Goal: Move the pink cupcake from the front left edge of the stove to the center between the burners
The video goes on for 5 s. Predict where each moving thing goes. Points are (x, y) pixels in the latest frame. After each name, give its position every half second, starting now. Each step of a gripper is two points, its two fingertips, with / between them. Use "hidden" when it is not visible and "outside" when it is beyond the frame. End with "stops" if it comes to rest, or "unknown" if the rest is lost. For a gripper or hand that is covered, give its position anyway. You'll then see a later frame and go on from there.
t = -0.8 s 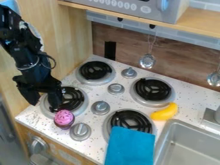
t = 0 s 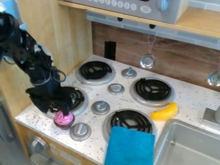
pink cupcake: (64, 120) (64, 120) (64, 120) (64, 119) (63, 119) (62, 118) (65, 120) (84, 111) (109, 96) (113, 95) (113, 95)
black robot gripper: (45, 112)/(66, 115) (35, 113)/(55, 117) (36, 114)/(56, 118) (45, 116)/(64, 121) (48, 118)/(67, 122) (51, 120)/(70, 124) (54, 122)/(73, 128) (72, 113)/(89, 117) (97, 98)/(113, 101) (103, 97)/(119, 99) (102, 100)/(120, 103)

